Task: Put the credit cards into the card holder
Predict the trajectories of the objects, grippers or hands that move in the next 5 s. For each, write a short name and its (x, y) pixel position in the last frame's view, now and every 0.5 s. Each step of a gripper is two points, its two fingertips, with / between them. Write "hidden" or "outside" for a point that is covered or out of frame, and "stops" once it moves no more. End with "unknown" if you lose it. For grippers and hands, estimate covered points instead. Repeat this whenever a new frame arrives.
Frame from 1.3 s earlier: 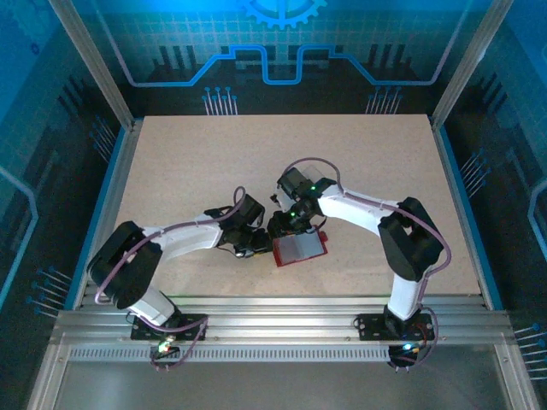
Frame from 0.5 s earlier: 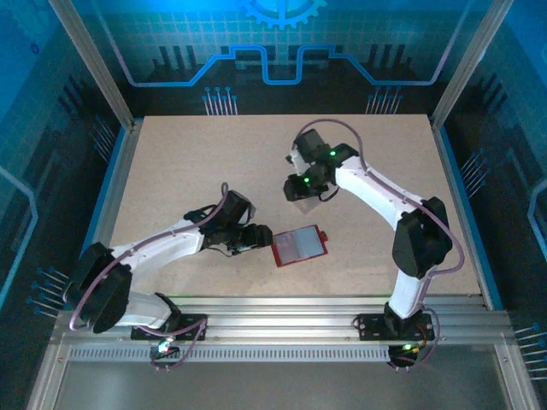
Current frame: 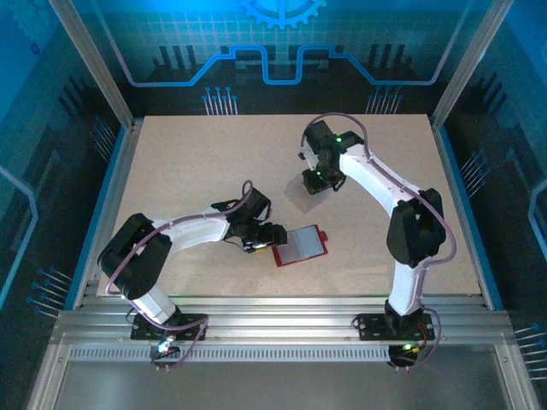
robot's right gripper: (312, 190)/(320, 187) (312, 196)/(318, 192) (314, 197)/(319, 194) (314, 197)/(318, 195) (316, 194)/(316, 194) (315, 194)/(317, 192) (313, 195)/(315, 194) stops

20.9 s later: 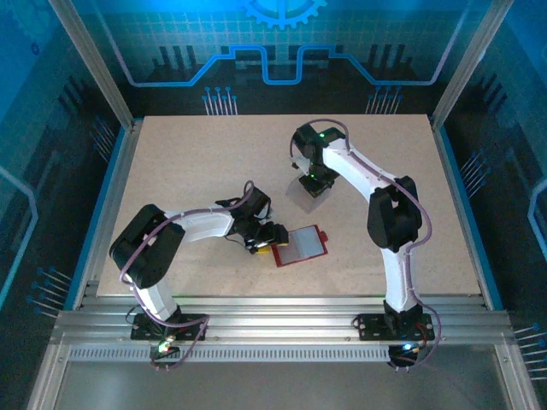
robot's right gripper: (316, 194)/(321, 191) (316, 197)/(320, 194) (318, 195)/(319, 195) (318, 195)/(318, 194) (319, 193)/(319, 193) (319, 188)/(320, 187) (320, 183)/(321, 182) (322, 208)/(323, 208) (315, 244)/(315, 244) (308, 248)/(309, 248) (308, 251)/(308, 250)

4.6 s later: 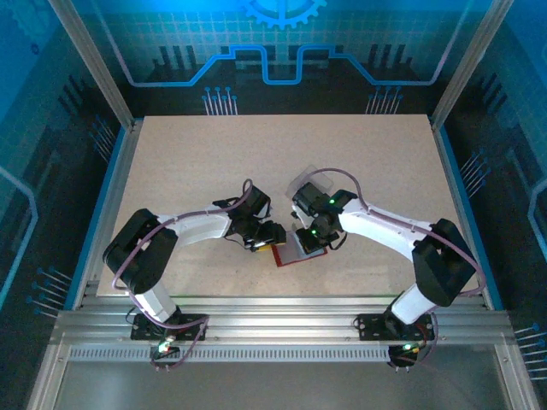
robot's left gripper: (270, 247)/(283, 243) (270, 248)/(283, 244) (270, 248)/(284, 244) (270, 249)/(284, 245) (270, 249)/(284, 245) (270, 250)/(283, 246) (270, 250)/(283, 246) (289, 230)/(292, 229) (294, 236)/(296, 236) stops
robot's right gripper: (308, 248)/(308, 248) (307, 251)/(308, 250) (305, 252)/(308, 251) (299, 249)/(304, 246) (299, 246)/(301, 245) (304, 246)/(304, 246) (303, 247)/(310, 244) (310, 234)/(313, 233) (310, 232)/(315, 232) (305, 228)/(314, 228) (303, 226)/(312, 226)

